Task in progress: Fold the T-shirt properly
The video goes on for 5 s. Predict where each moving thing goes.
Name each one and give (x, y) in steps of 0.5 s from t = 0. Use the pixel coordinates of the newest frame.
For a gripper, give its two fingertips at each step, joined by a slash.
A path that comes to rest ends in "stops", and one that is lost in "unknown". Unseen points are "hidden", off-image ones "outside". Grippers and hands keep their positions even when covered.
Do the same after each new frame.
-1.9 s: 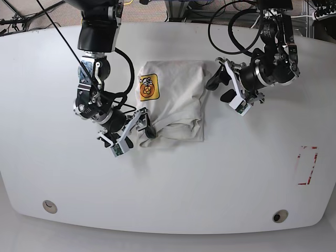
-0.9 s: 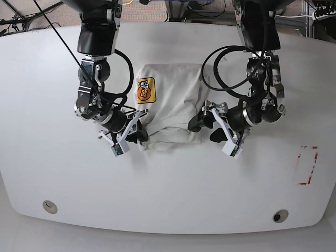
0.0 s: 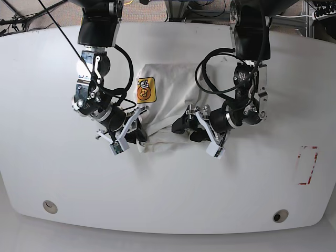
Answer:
white T-shirt with yellow print: (170, 107) (170, 107) (170, 107) (169, 107) (167, 109) (167, 109) (167, 109) (167, 109) (168, 111) (173, 115) (178, 120)
robot's left gripper: (191, 142)/(176, 135) (178, 136)/(177, 135) (182, 142)/(182, 142) (197, 146)/(197, 146) (215, 150)/(211, 148) (204, 149)/(189, 143) (191, 143)/(176, 136) (176, 140)/(169, 137) (174, 140)/(173, 140) (182, 145)/(181, 144) (199, 152)/(198, 151)
robot's right gripper: (144, 141)/(140, 143) (144, 141)/(140, 143) (142, 141)/(138, 143) (139, 145)/(135, 148) (138, 147)/(134, 150) (138, 147)/(134, 149) (139, 147)/(134, 149) (138, 147)/(134, 149) (138, 147)/(134, 149) (139, 147)/(134, 149) (141, 150)/(137, 152)

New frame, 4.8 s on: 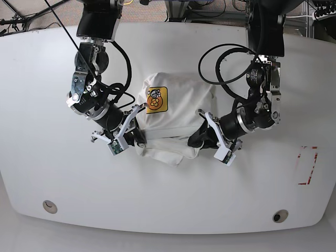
white T-shirt with yellow print: (176, 117) (179, 123) (179, 126) (176, 125) (174, 125) (172, 125) (170, 128) (167, 130) (167, 130) (167, 127) (168, 122)
robot's left gripper: (193, 150)/(192, 149) (201, 154)/(200, 153) (211, 171)/(199, 165) (214, 186)/(197, 178) (217, 153)/(200, 141) (206, 123)/(194, 115) (197, 117)/(186, 110) (195, 113)/(184, 106) (195, 113)/(185, 105) (193, 106)/(183, 99) (191, 98)/(180, 89)
robot's right gripper: (141, 143)/(137, 145) (143, 152)/(140, 154) (144, 155)/(137, 157) (150, 162)/(127, 172) (152, 140)/(133, 149) (178, 122)/(166, 130) (172, 130)/(161, 136) (151, 155)/(139, 162) (153, 158)/(141, 165) (161, 121)/(150, 129) (161, 109)/(158, 110)

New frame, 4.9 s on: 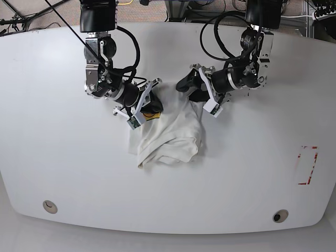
white T-shirt with yellow print: (167, 123) (168, 121) (169, 120) (170, 120) (172, 120) (173, 119) (175, 118) (175, 115) (173, 114) stops
robot's left gripper: (191, 100)/(180, 91) (189, 122)/(178, 110) (186, 142)/(175, 134) (181, 154)/(170, 149) (191, 158)/(180, 152) (197, 155)/(186, 150) (194, 151)/(183, 145) (193, 150)/(182, 144) (193, 149)/(182, 143) (201, 171)/(189, 164) (201, 163)/(188, 154)
robot's right gripper: (160, 110)/(158, 112) (161, 107)/(159, 108) (161, 106)/(159, 108) (165, 103)/(162, 105) (169, 100)/(167, 102) (155, 115)/(152, 117) (167, 138)/(164, 140) (140, 134)/(138, 136) (132, 136)/(129, 138) (146, 140)/(143, 142) (150, 119)/(146, 121)

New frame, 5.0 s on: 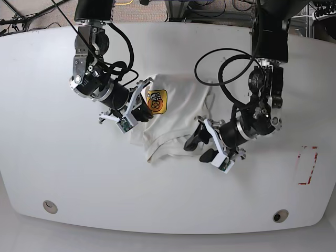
white T-shirt with yellow print: (172, 116) (173, 116) (171, 116) (170, 115) (170, 115) (170, 115) (170, 115) (170, 115) (172, 116) (191, 114) (246, 102)
robot's left gripper: (201, 163)/(188, 154) (192, 115)/(180, 106) (199, 106)/(188, 99) (200, 106)/(189, 98) (199, 136)/(183, 126) (172, 142)/(145, 127) (165, 126)/(139, 112) (184, 132)/(156, 121) (181, 127)/(156, 117) (208, 117)/(182, 106) (267, 105)/(242, 96)
robot's right gripper: (150, 119)/(146, 121) (157, 102)/(154, 104) (160, 96)/(157, 98) (151, 92)/(148, 94) (137, 108)/(134, 111) (115, 114)/(111, 116) (113, 111)/(109, 113) (113, 109)/(110, 111) (114, 109)/(110, 111) (114, 110)/(110, 112) (117, 108)/(114, 110)

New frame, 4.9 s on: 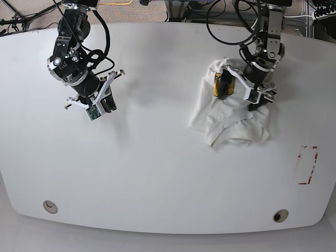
white T-shirt with yellow print: (234, 102) (295, 100) (309, 94) (324, 88) (333, 85) stops
robot's left gripper: (254, 106)/(229, 97) (307, 98)/(284, 93) (334, 97)/(312, 91) outside/(327, 86) outside/(331, 117) (308, 147)/(278, 140) (261, 109)/(231, 103) (242, 32)/(213, 23) outside outside outside
robot's right gripper: (115, 109)/(111, 111) (124, 104)/(121, 106) (130, 102)/(127, 103) (129, 99)/(125, 101) (124, 104)/(120, 105) (110, 120)/(107, 122) (95, 94)/(91, 94) (97, 34)/(94, 34) outside outside outside

